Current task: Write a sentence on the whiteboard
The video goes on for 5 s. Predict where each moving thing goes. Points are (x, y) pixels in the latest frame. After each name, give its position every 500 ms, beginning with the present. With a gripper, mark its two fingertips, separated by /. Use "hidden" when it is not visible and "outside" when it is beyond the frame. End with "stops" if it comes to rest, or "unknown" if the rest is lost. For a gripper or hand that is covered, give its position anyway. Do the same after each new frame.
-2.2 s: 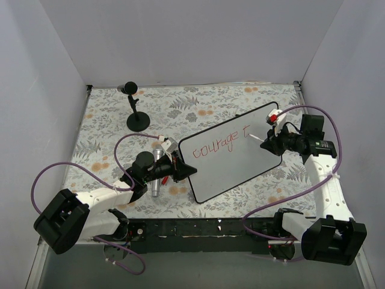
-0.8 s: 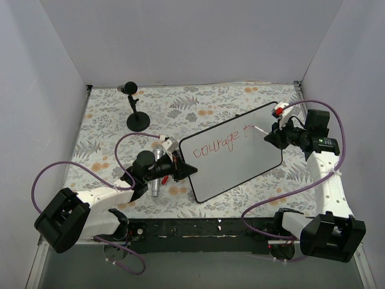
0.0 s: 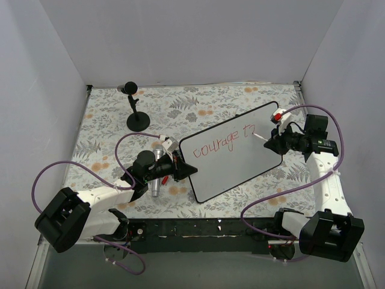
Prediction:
white marker with red tip: (262, 138) (262, 136) (262, 132) (263, 131) (260, 137) (244, 155) (236, 165) (234, 166) (237, 162) (244, 154) (250, 147)
robot's right gripper: (265, 143)/(265, 142) (263, 140)/(264, 140) (263, 138)/(264, 137) (269, 131)/(270, 130) (264, 141)/(264, 140) (249, 161)/(250, 160) (239, 168)/(239, 166) (239, 170)/(239, 168) (239, 171)/(239, 169) (241, 171)/(241, 170) (256, 148)/(257, 147)

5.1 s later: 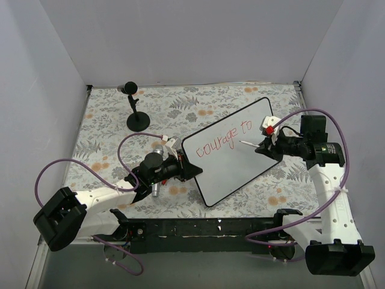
white marker with red tip: (251, 144) (231, 171) (227, 173) (226, 170) (221, 168) (221, 166) (220, 165) (222, 162) (222, 166) (220, 166) (224, 161)
robot's right gripper: (255, 148)/(256, 147) (233, 176)/(233, 174) (232, 175)/(232, 174) (232, 172)/(232, 171) (226, 168)/(226, 167) (225, 169)/(225, 168) (225, 167)/(225, 166) (228, 164)/(228, 163) (229, 170)/(229, 169) (226, 168)/(226, 167) (230, 162)/(230, 161)

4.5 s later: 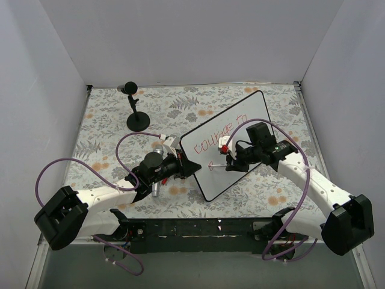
white marker with red tip: (220, 166) (224, 161) (226, 161) (225, 164) (226, 168) (228, 167) (230, 165) stops
robot's right gripper: (226, 167)/(226, 166) (230, 162)/(230, 161) (230, 163)/(230, 162) (230, 166)/(230, 165) (232, 171)/(232, 169) (233, 157)/(233, 156) (236, 168)/(236, 167) stops

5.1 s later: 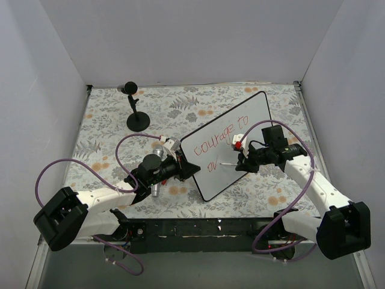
white marker with red tip: (230, 164) (230, 162) (232, 156) (230, 158) (230, 160) (232, 162) (236, 159) (236, 155) stops
robot's right gripper: (235, 167)/(236, 166) (236, 166)/(236, 165) (237, 159)/(237, 158) (234, 161)/(234, 160) (235, 163)/(235, 162) (236, 166)/(236, 165) (240, 160)/(240, 159) (241, 158)/(241, 157) (243, 158)/(243, 157) (241, 158)/(242, 156) (240, 156)/(241, 155)

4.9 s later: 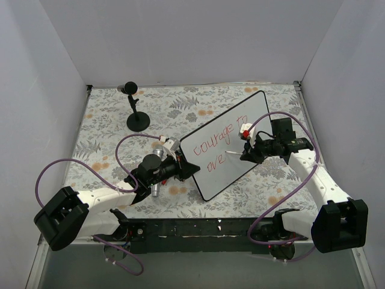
robot's right gripper: (240, 157)/(241, 155) (241, 162)/(241, 161) (241, 163)/(242, 162) (242, 158)/(243, 156) (243, 158)/(243, 157) (248, 156)/(249, 154) (247, 156)/(247, 154) (247, 156)/(247, 154) (246, 155)/(246, 154) (244, 158)/(244, 157) (245, 161)/(246, 159)

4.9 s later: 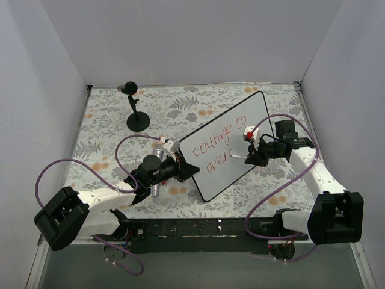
white marker with red tip: (241, 157) (243, 156) (243, 153) (245, 150) (245, 150) (244, 152) (244, 153) (247, 149) stops
robot's right gripper: (245, 161)/(245, 160) (248, 160)/(248, 159) (248, 157)/(248, 156) (250, 153)/(250, 152) (250, 156)/(250, 155) (247, 157)/(248, 156) (247, 157)/(247, 156) (251, 153)/(251, 152) (251, 152)/(252, 151) (252, 154)/(253, 153) (252, 157)/(253, 156)

